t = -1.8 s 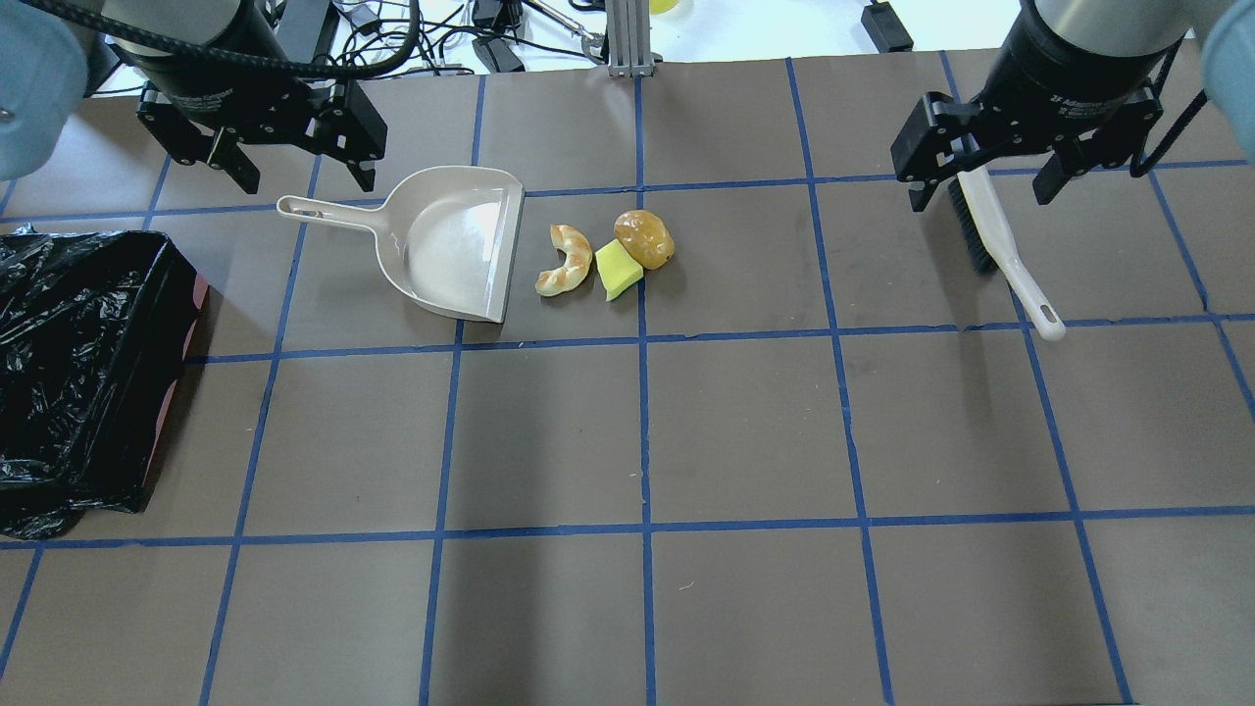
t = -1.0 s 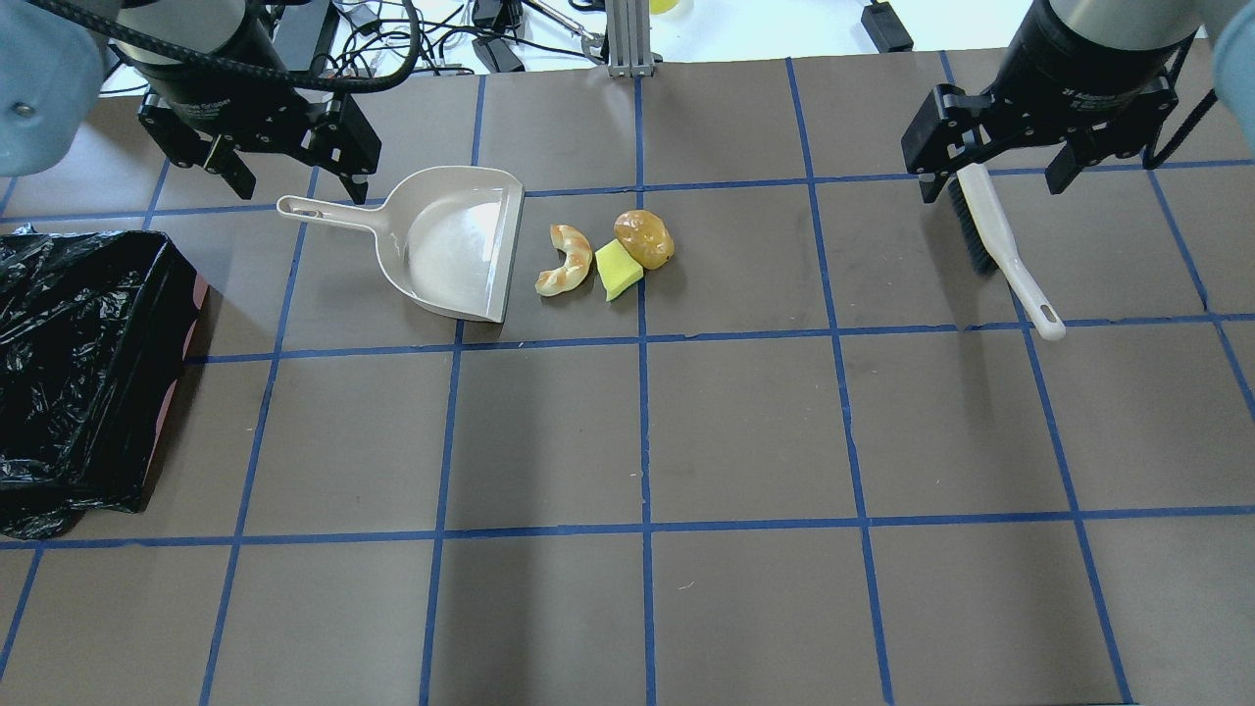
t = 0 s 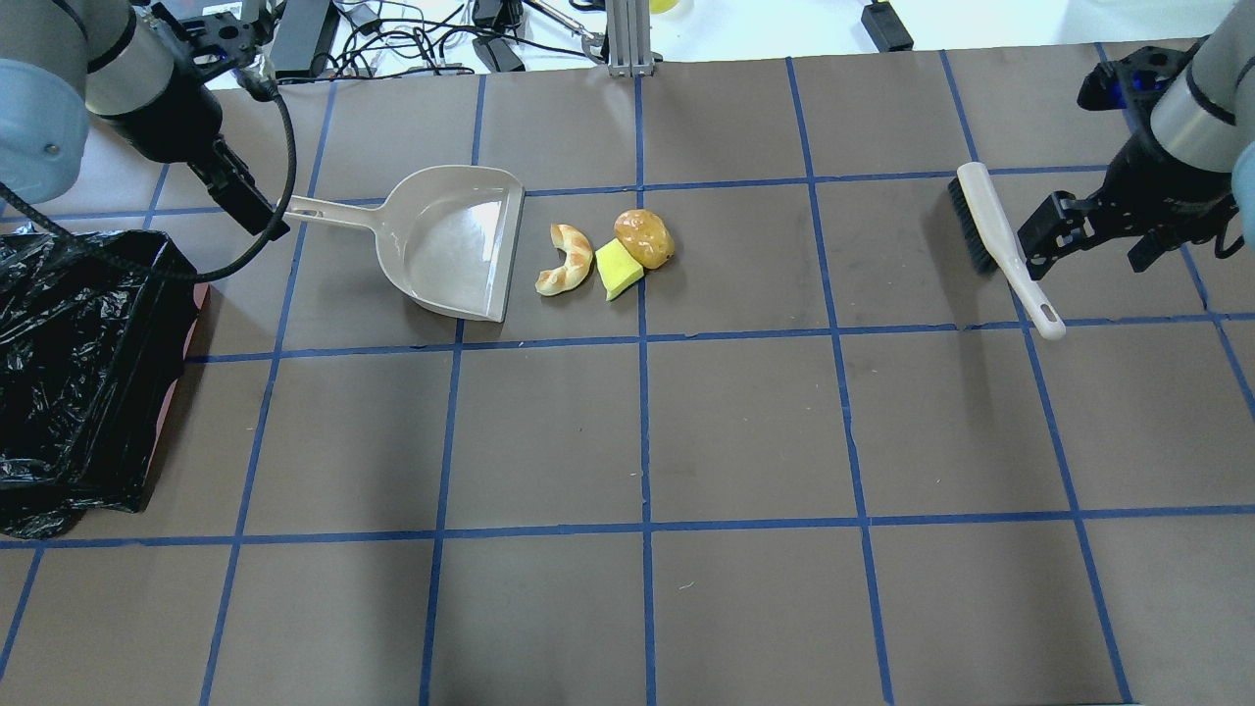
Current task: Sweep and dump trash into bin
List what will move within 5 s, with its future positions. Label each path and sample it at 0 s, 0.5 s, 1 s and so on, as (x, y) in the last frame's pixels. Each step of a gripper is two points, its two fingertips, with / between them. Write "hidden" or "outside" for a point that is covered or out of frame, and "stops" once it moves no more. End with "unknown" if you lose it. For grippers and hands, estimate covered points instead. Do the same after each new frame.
white brush with black bristles: (1002, 247) (1002, 247) (1002, 247) (1002, 247) (1002, 247) (1002, 247) (1002, 247) (1002, 247) (1002, 249) (996, 238) (956, 225)
robot's left gripper: (246, 181)/(282, 237) (288, 187)/(288, 250) (300, 191)/(299, 249) (335, 208)/(324, 262) (346, 203)/(331, 251) (344, 206)/(331, 247) (340, 218)/(336, 237) (346, 216)/(340, 235) stops
robot's right gripper: (1033, 275)/(1128, 268) (1026, 300)/(1109, 288) (1014, 306)/(1088, 290) (1019, 317)/(1089, 304) (1008, 315)/(1071, 306) (1012, 314)/(1063, 307) (1006, 310)/(1053, 304) (1009, 308)/(1051, 303) (1018, 310)/(1039, 307) (1022, 302)/(1042, 300) (963, 273)/(985, 272)

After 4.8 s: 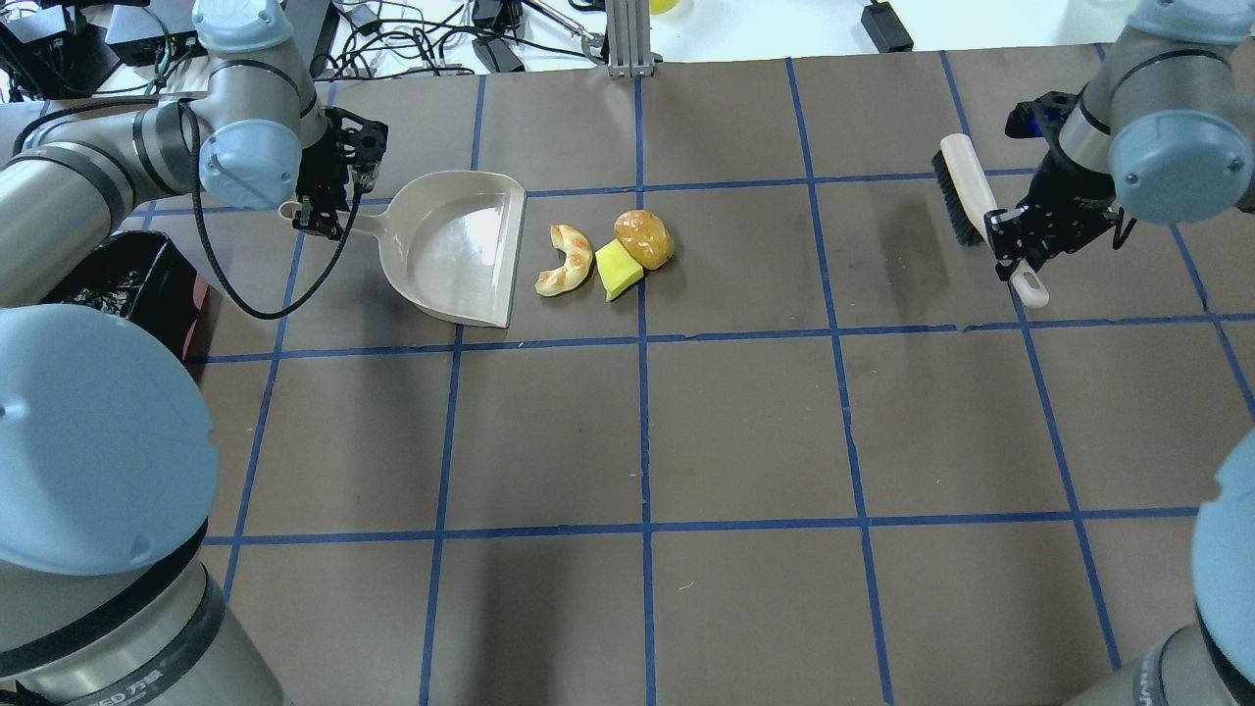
white brush with black bristles: (986, 218) (899, 238) (811, 257) (734, 278) (688, 299) (637, 311) (587, 296) (548, 296) (511, 307) (466, 318) (436, 313)
curved croissant: (567, 261) (567, 261) (567, 261) (567, 261) (567, 261) (564, 261) hidden hidden hidden (475, 224) (461, 227)
golden-brown bread roll: (643, 239) (643, 239) (643, 239) (643, 239) (643, 239) hidden hidden hidden (571, 198) (571, 198) hidden
robot's right gripper: (998, 277)/(1020, 275) (880, 284)/(902, 284) (783, 306)/(805, 309) (715, 334)/(736, 337) (666, 358)/(686, 362) (616, 366)/(637, 372) (557, 342)/(576, 348) (517, 339)/(537, 345) (478, 350)/(497, 356) (433, 358)/(452, 366) (391, 346)/(410, 356)

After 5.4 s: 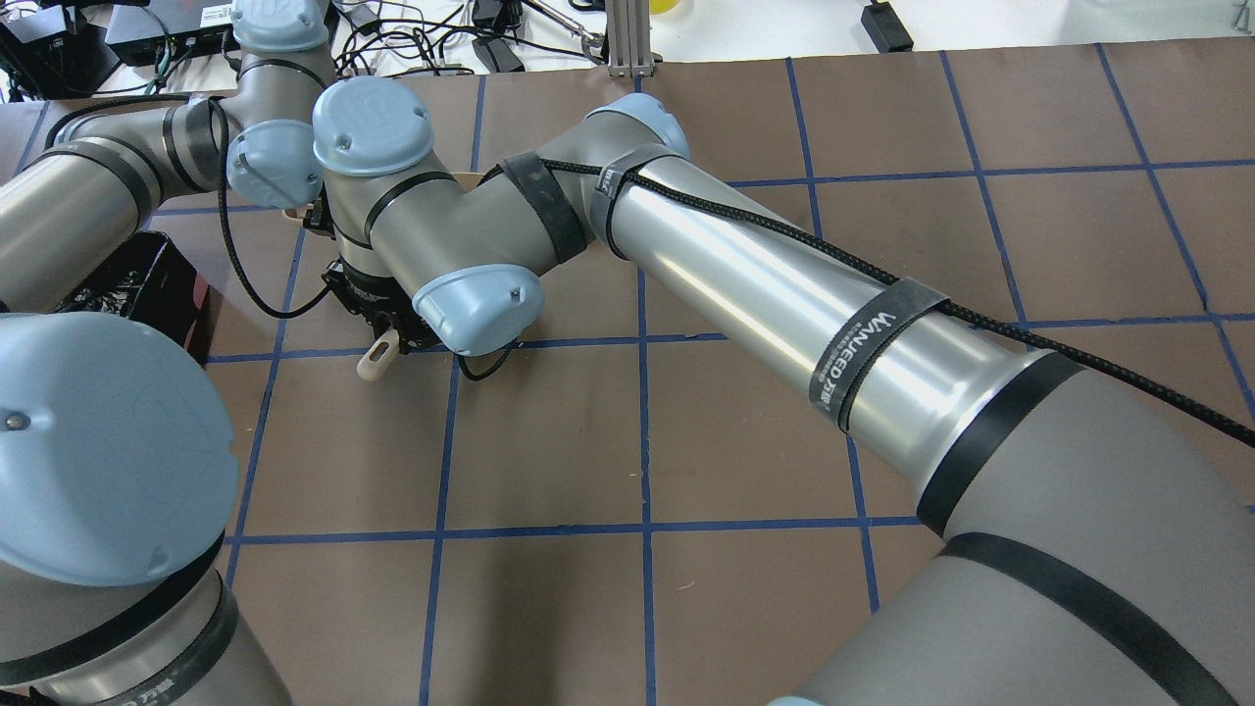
white brush with black bristles: (426, 304) (485, 284) (569, 258) (638, 228) (648, 212) (652, 196) (638, 202) (619, 213) (588, 233) (551, 256) (517, 267)
robot's right gripper: (385, 337)/(406, 347) (429, 329)/(449, 339) (545, 311)/(565, 317) (622, 283)/(644, 284) (642, 267)/(662, 267) (649, 250)/(669, 248) (635, 254)/(655, 252) (618, 268)/(637, 266) (582, 288)/(602, 288) (537, 310)/(556, 311) (497, 318)/(517, 320)

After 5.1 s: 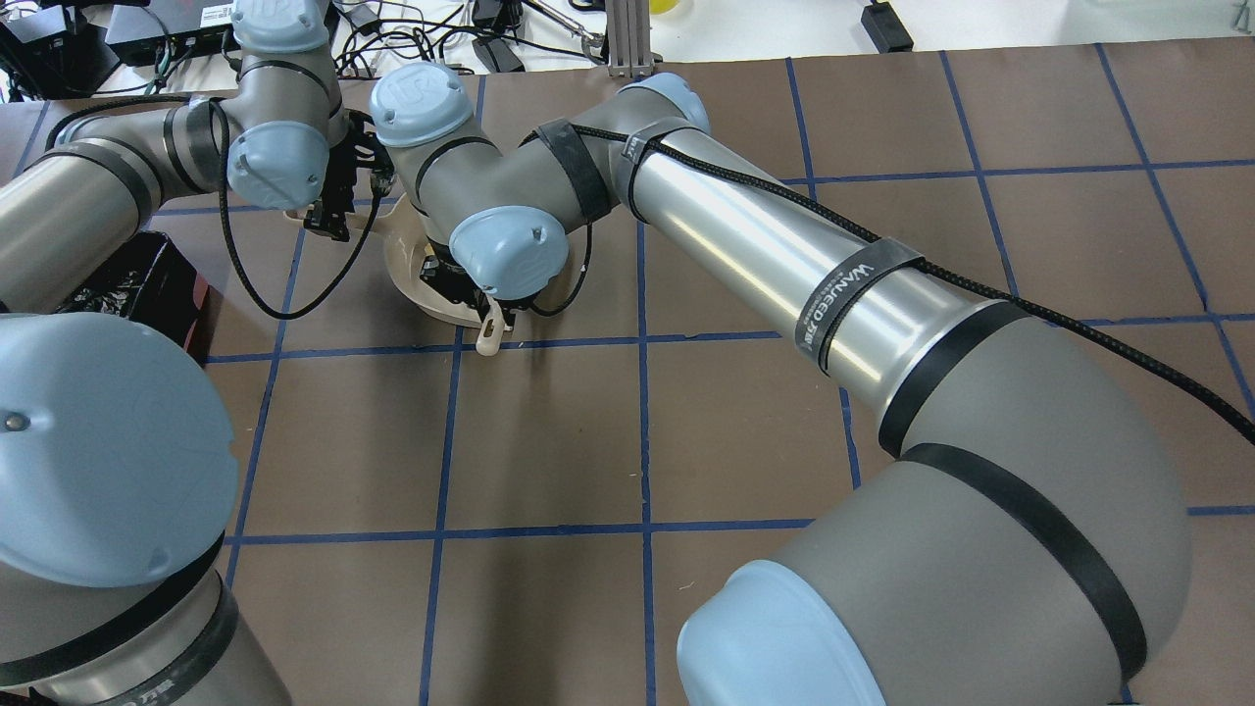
beige dustpan: (431, 245) (431, 245) (431, 245) (431, 243) (430, 234) (387, 210) (315, 179) (155, 190) (37, 225) (11, 217) hidden
white brush with black bristles: (510, 269) (481, 282) (468, 283) (507, 266) (607, 224) (764, 193) (918, 188) (986, 200) (990, 212) stops
curved croissant: hidden hidden hidden hidden (437, 221) (397, 201) (328, 178) (172, 195) hidden hidden hidden
yellow sponge piece: hidden hidden hidden hidden (477, 250) (437, 222) (366, 188) (204, 203) (42, 248) hidden hidden
golden-brown bread roll: hidden hidden hidden hidden hidden (447, 164) (373, 122) (214, 128) (50, 166) hidden hidden
robot's left gripper: (347, 223)/(342, 242) (347, 222)/(341, 241) (347, 222)/(342, 241) (347, 222)/(342, 241) (349, 218)/(345, 238) (325, 213)/(322, 233) (246, 194)/(241, 216) (69, 207)/(59, 232) outside outside outside
robot's right gripper: (489, 319)/(509, 321) (451, 330)/(472, 334) (431, 330)/(452, 335) (470, 318)/(491, 323) (581, 278)/(602, 281) (770, 241)/(794, 241) (929, 240)/(953, 240) (1002, 259)/(1026, 259) (995, 274)/(1018, 274) (1003, 273)/(1025, 272) (1007, 275)/(1029, 274)

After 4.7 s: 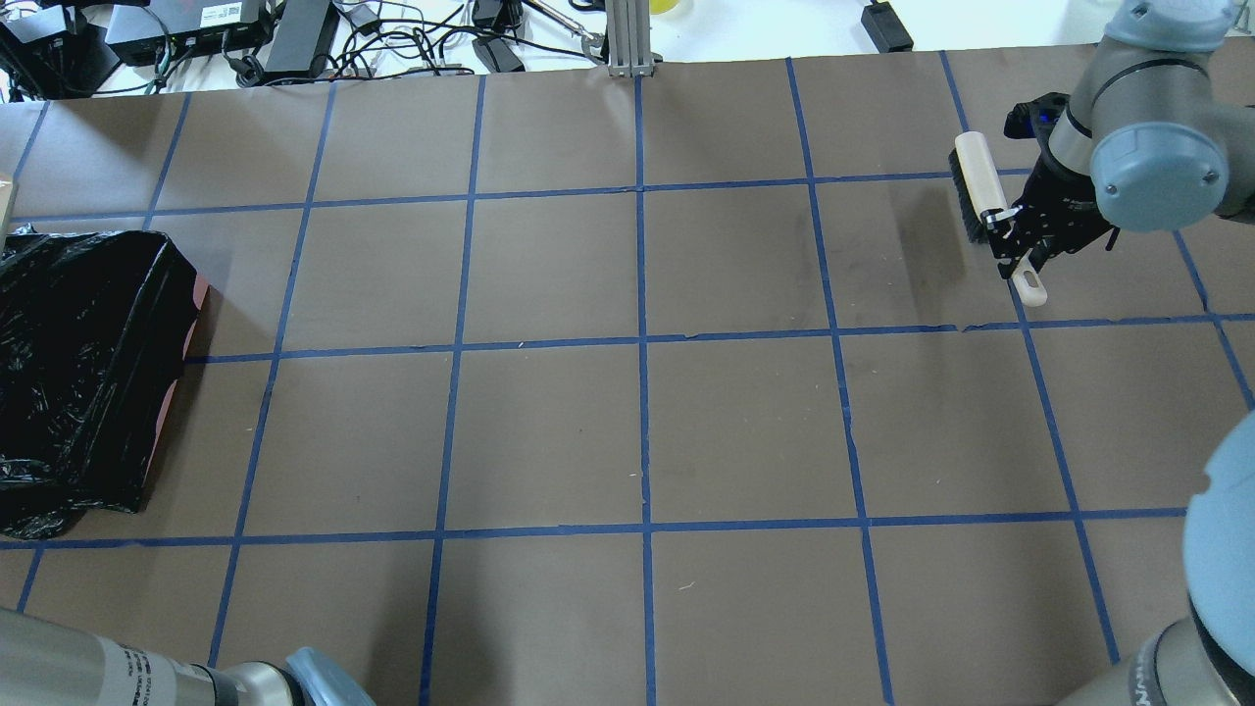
beige dustpan: (4, 208) hidden hidden hidden (12, 208) (61, 206) (207, 191) (352, 190) (425, 218) (434, 235) (437, 242)
white brush with black bristles: (992, 216) (996, 217) (997, 218) (994, 219) (991, 223) (996, 243) stops
curved croissant: hidden hidden hidden (86, 308) (107, 322) stops
robot's left gripper: outside outside outside outside outside outside (98, 127)/(88, 151) (280, 172)/(275, 192) (341, 208)/(338, 227) (348, 221)/(344, 239) (352, 229)/(348, 247)
robot's right gripper: (1004, 275)/(1026, 273) (1011, 276)/(1033, 276) (1006, 277)/(1027, 277) (1004, 276)/(1026, 276) (1003, 278)/(1024, 278) (994, 278)/(1032, 276) (1003, 245)/(1079, 241) (1053, 214)/(1152, 212) (979, 215)/(1080, 204) (934, 217)/(1033, 200) (935, 234)/(1034, 217)

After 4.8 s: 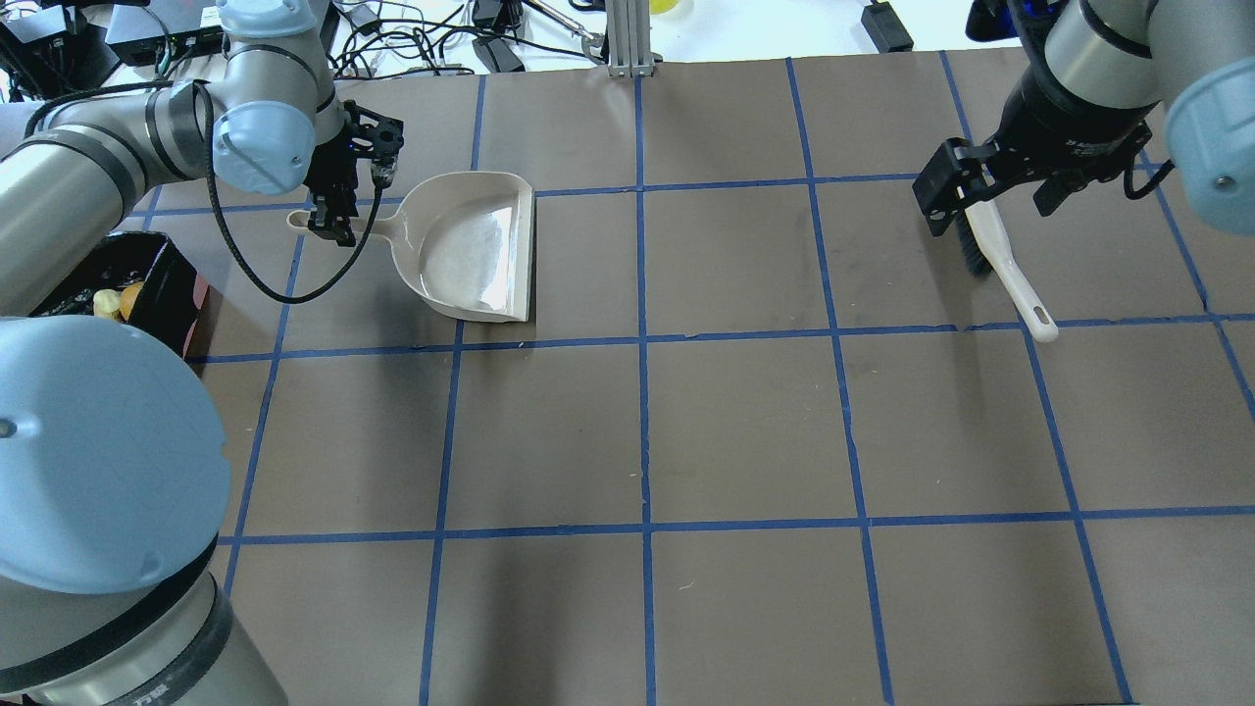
robot's left gripper: (351, 228)/(348, 247) (354, 227)/(351, 248) (353, 211)/(348, 258) (315, 184)/(317, 235) (278, 173)/(294, 231) (246, 190)/(279, 248) (222, 221)/(300, 258) (234, 230)/(334, 227) (229, 216)/(331, 206) (234, 232)/(335, 217) (242, 237)/(344, 226)
robot's right gripper: (934, 226)/(1033, 209) (934, 239)/(1033, 223) (934, 245)/(1032, 228) (931, 242)/(1029, 226) (904, 232)/(1001, 225) (890, 239)/(989, 231) (884, 252)/(984, 235) stops

